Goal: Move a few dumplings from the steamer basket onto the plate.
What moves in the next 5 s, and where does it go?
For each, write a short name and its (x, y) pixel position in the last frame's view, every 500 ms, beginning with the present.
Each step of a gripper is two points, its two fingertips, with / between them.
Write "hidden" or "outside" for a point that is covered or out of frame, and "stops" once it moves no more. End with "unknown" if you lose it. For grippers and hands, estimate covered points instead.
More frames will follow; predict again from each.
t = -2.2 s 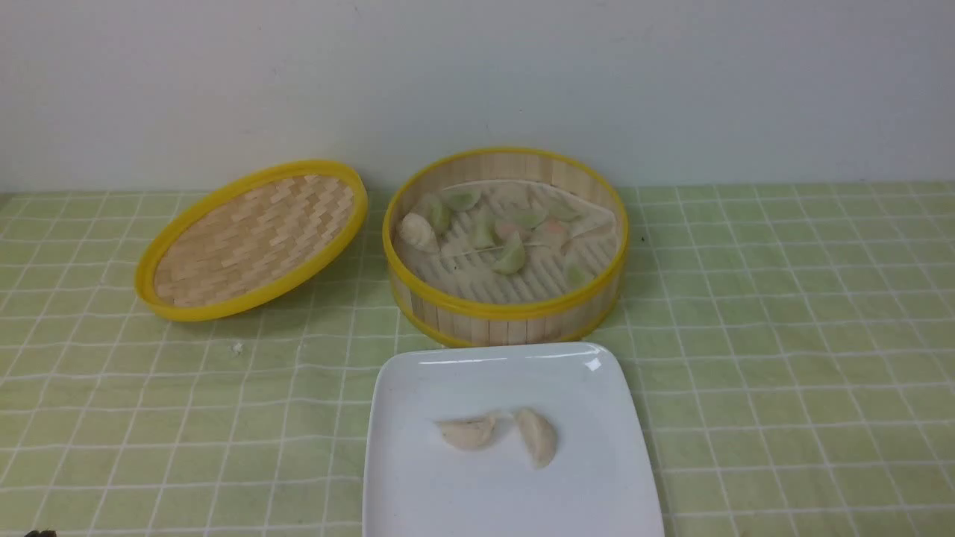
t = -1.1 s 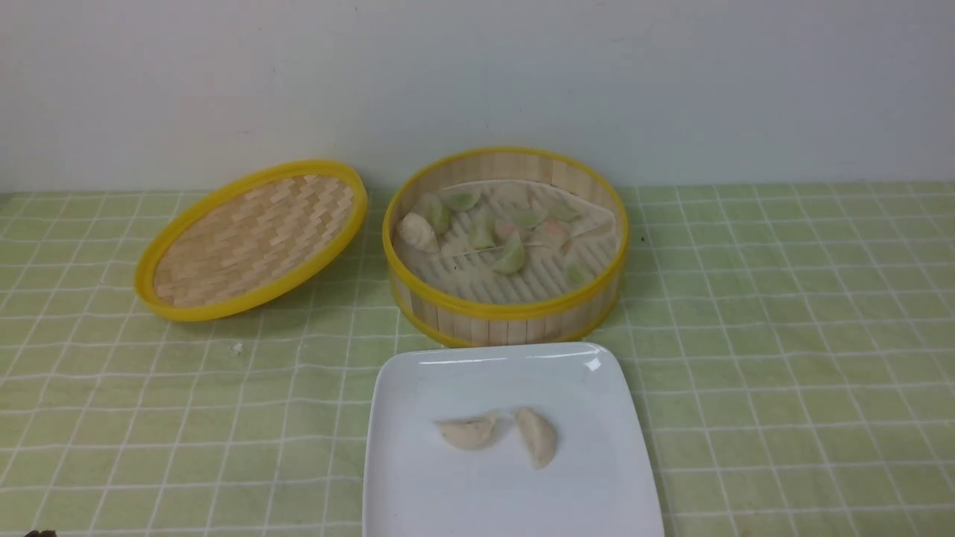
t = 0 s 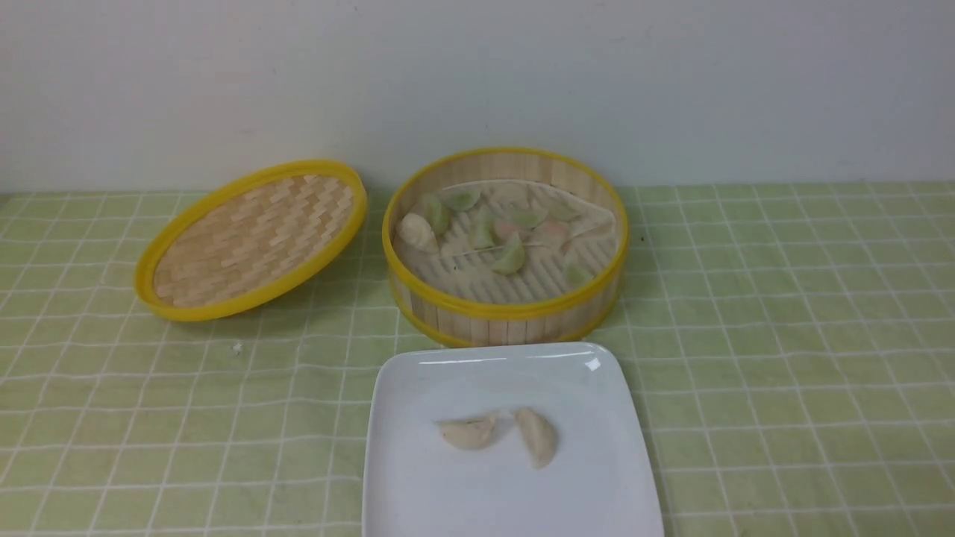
large green dumpling: (510, 258) (510, 258) (510, 258) (510, 258) (510, 258) hidden hidden (452, 430) (457, 454) (453, 473) (443, 477)
robot's left gripper: outside (160, 344)/(160, 344) (368, 281)/(368, 281) (472, 241)/(483, 245) (486, 259)/(518, 270) (515, 259)/(536, 267) (490, 193)/(513, 206) (457, 265)/(489, 276) (460, 453)/(487, 469) (461, 415)/(506, 442) (398, 327)/(398, 327)
robot's right gripper: outside outside outside outside outside outside outside outside outside (930, 400)/(930, 400) (776, 209)/(776, 209)

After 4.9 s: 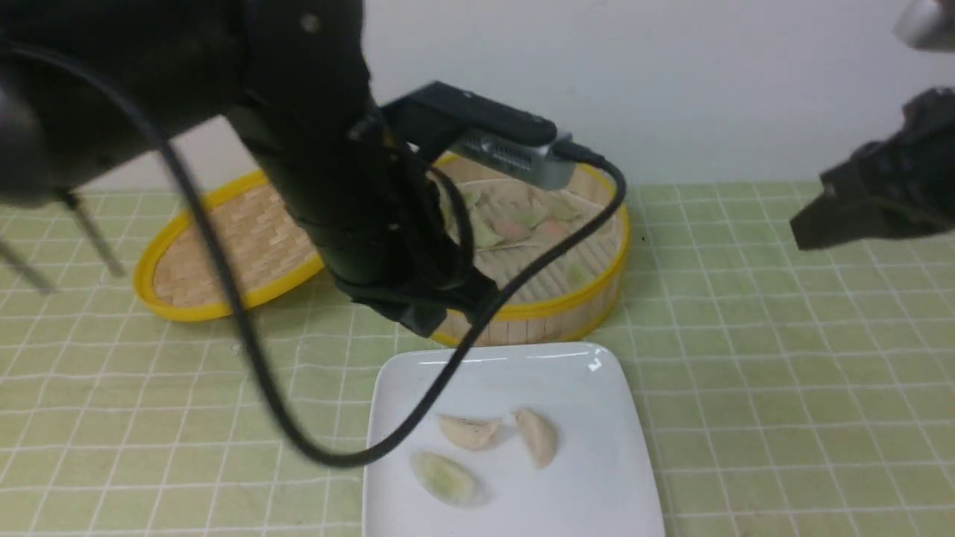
small green dumpling: (576, 274) (576, 274) (576, 274) (571, 238) (563, 198) (547, 322) (530, 476) (539, 476) stops
robot's left gripper: (432, 325)/(433, 325) (246, 369)/(246, 369) (137, 401)/(137, 401) (117, 405)/(117, 405) (105, 395)/(105, 395) (98, 392)/(98, 392) (83, 380)/(83, 380) (82, 380)/(82, 380) (93, 356)/(93, 356) (134, 269)/(134, 269) (84, 243)/(84, 243)
robot's right gripper: (803, 234)/(803, 234) (642, 188)/(652, 186) (557, 244)/(591, 229) (560, 275)/(573, 269) (539, 114)/(555, 110) (520, 386)/(536, 377) (487, 467)/(513, 455) (469, 311)/(498, 299) (892, 5)/(892, 5) outside outside

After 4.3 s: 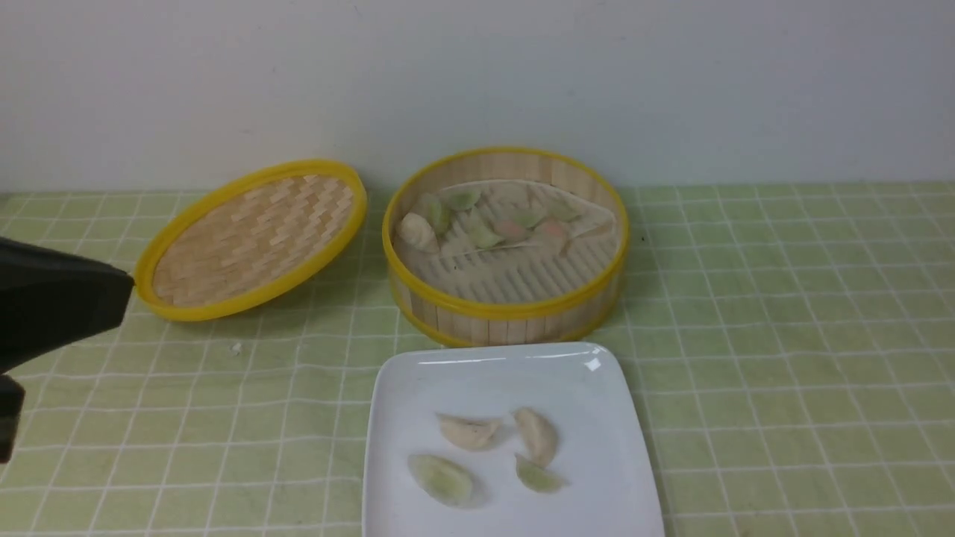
robot's left gripper: (115, 297)/(115, 297) (164, 256)/(164, 256) outside outside (34, 404)/(34, 404) (59, 532)/(59, 532) outside stops

